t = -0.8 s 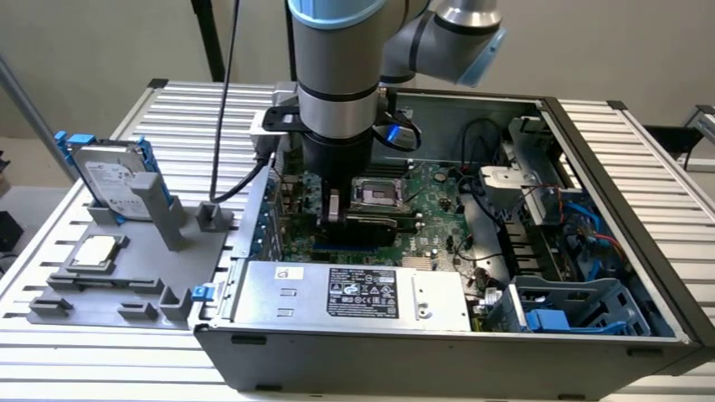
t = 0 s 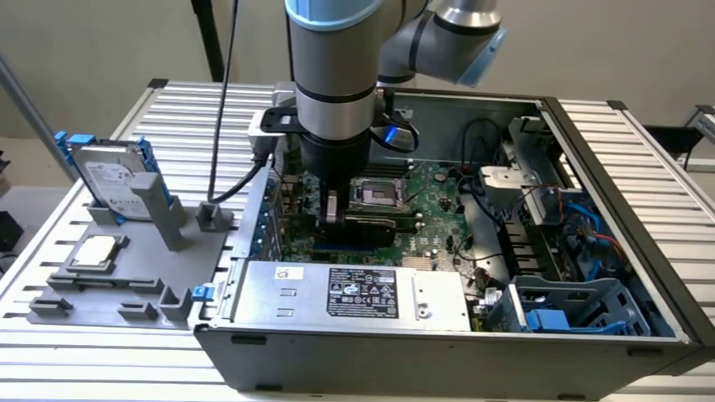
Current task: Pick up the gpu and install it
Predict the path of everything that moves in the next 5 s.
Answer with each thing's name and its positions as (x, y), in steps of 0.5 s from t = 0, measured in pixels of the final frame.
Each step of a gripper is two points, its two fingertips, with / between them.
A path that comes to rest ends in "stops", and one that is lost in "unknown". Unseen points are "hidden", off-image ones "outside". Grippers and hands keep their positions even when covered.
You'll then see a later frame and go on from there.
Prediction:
gripper: (337, 225)/(336, 234) (336, 225)/(336, 235) (336, 225)/(336, 235) (336, 226)/(336, 236) (336, 227)/(336, 237) (337, 227)/(336, 237) (337, 228)/(336, 238) (337, 229)/(336, 238) (337, 228)/(336, 238) (337, 219)/(336, 233) (338, 208)/(336, 222)

